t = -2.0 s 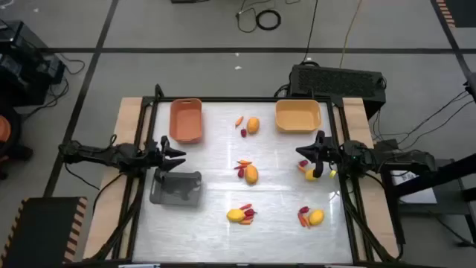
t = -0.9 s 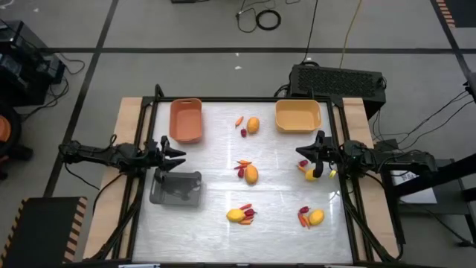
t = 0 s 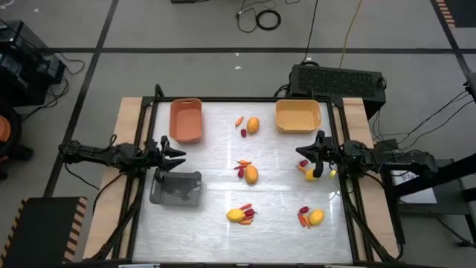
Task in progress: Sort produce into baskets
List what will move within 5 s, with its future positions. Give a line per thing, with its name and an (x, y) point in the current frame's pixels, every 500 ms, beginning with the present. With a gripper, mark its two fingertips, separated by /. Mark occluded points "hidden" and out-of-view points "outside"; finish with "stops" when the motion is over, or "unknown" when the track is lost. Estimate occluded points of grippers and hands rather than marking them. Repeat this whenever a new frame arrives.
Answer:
robot's left gripper: (187, 155)/(186, 162) (187, 155)/(186, 162) (187, 155)/(186, 162) (180, 149)/(178, 154) (190, 152)/(189, 159) (229, 179)/(227, 187) (244, 195)/(241, 209) (236, 204)/(234, 221) (238, 204)/(236, 222) (237, 207)/(235, 221) (237, 204)/(236, 215)
robot's right gripper: (296, 150)/(296, 150) (296, 150)/(296, 150) (296, 149)/(296, 149) (297, 144)/(297, 144) (291, 143)/(291, 143) (274, 168)/(274, 168) (274, 180)/(274, 180) (273, 178)/(273, 178) (274, 178)/(274, 178) (273, 174)/(273, 174) (273, 173)/(273, 173)

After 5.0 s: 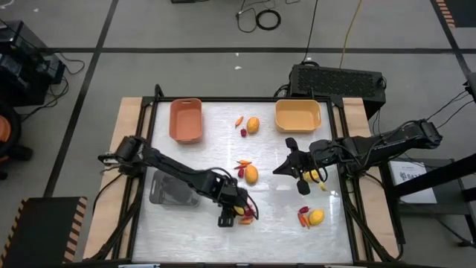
yellow lemon: (236, 209) hidden hidden hidden (170, 186) stops
robot's left gripper: (237, 204)/(236, 215) (205, 178)/(206, 189) (176, 178)/(180, 187) (167, 179)/(174, 190) (201, 174)/(205, 185) (242, 164)/(244, 176) (261, 170)/(256, 183) (259, 172)/(249, 181) (255, 170)/(245, 178) (254, 171)/(245, 178) (251, 167)/(245, 175)
robot's right gripper: (273, 173)/(273, 173) (272, 172)/(272, 172) (271, 169)/(271, 169) (271, 165)/(271, 165) (271, 164)/(271, 164) (271, 162)/(271, 162) (277, 169)/(277, 169) (278, 173)/(278, 173) stops

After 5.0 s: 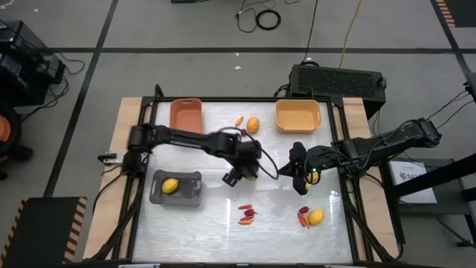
orange mango: (250, 173) (206, 174) (184, 183) (185, 186) (185, 189) stops
robot's left gripper: (251, 167)/(245, 175) (203, 168)/(202, 179) (179, 178)/(182, 188) (178, 179)/(181, 190) (192, 178)/(195, 191) (229, 135)/(238, 140) (246, 119)/(257, 124) (249, 119)/(259, 125) (249, 117)/(260, 123) (256, 107)/(265, 115) (251, 108)/(249, 121)
robot's right gripper: (277, 173)/(277, 173) (277, 170)/(277, 170) (275, 164)/(275, 164) (275, 162)/(275, 162) (275, 162)/(275, 162) (276, 163)/(276, 163) (276, 164)/(276, 164) (278, 171)/(278, 171) stops

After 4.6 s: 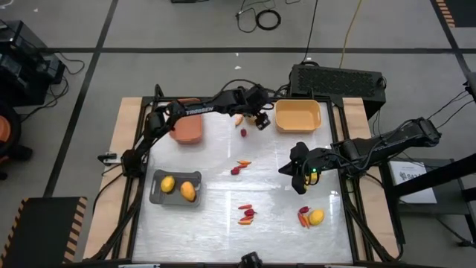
orange mango: (251, 118) (251, 117) (251, 117) (251, 117) (251, 117) (251, 117) (251, 117) (251, 117) (237, 124) (199, 166) (191, 178)
robot's left gripper: (258, 105)/(265, 116) (252, 108)/(249, 121) (249, 104)/(246, 117) (237, 98)/(238, 111) (199, 94)/(205, 107) (174, 114)/(184, 123) (187, 118)/(196, 128) (188, 124)/(196, 136) (171, 134)/(178, 146) (171, 141)/(177, 154) (173, 142)/(178, 155)
robot's right gripper: (279, 171)/(279, 171) (279, 171)/(279, 171) (277, 162)/(277, 162) (273, 145)/(273, 145) (250, 122)/(252, 120) (247, 121)/(255, 112) (248, 123)/(256, 114) (248, 121)/(254, 115) (231, 133)/(237, 126) (190, 178)/(192, 166) (187, 186)/(190, 173)

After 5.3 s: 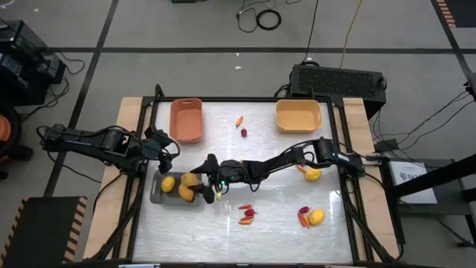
yellow lemon: (316, 217) (316, 217) (316, 217) hidden hidden hidden hidden hidden hidden (266, 200) (215, 186)
robot's left gripper: (174, 142)/(179, 154) (181, 140)/(187, 153) (199, 141)/(202, 155) (219, 150)/(221, 164) (234, 160)/(235, 175) (236, 160)/(237, 174) (236, 160)/(237, 174) (236, 160)/(237, 173) (234, 155)/(234, 170) (213, 138)/(215, 153) (190, 134)/(194, 146)
robot's right gripper: (187, 187)/(190, 172) (207, 176)/(210, 161) (279, 186)/(284, 170) (318, 221)/(312, 203) (326, 226)/(319, 209) (321, 222)/(315, 206) (318, 223)/(313, 207) (317, 223)/(313, 209) (320, 223)/(317, 211) (260, 197)/(260, 184) (200, 181)/(200, 168)

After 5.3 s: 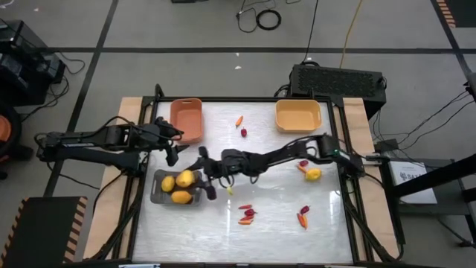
yellow lemon: (185, 178) (181, 181) (193, 192) stops
yellow lemon: (313, 174) (313, 174) (313, 174) (313, 174) (313, 174) (313, 174) (313, 174) (313, 174) (314, 174) (317, 173) (280, 173)
robot's left gripper: (184, 133)/(189, 146) (182, 134)/(187, 147) (182, 134)/(187, 147) (181, 134)/(187, 146) (190, 131)/(197, 141) (212, 130)/(218, 137) (225, 140)/(230, 145) (226, 148)/(230, 156) (224, 158)/(227, 168) (224, 164)/(226, 175) (210, 163)/(213, 173)
robot's right gripper: (183, 184)/(182, 172) (176, 188)/(175, 173) (181, 189)/(179, 174) (220, 170)/(223, 157) (281, 161)/(285, 146) (308, 169)/(312, 155) (320, 176)/(320, 161) (314, 180)/(313, 165) (314, 180)/(312, 165) (315, 178)/(315, 168) (284, 182)/(285, 172)

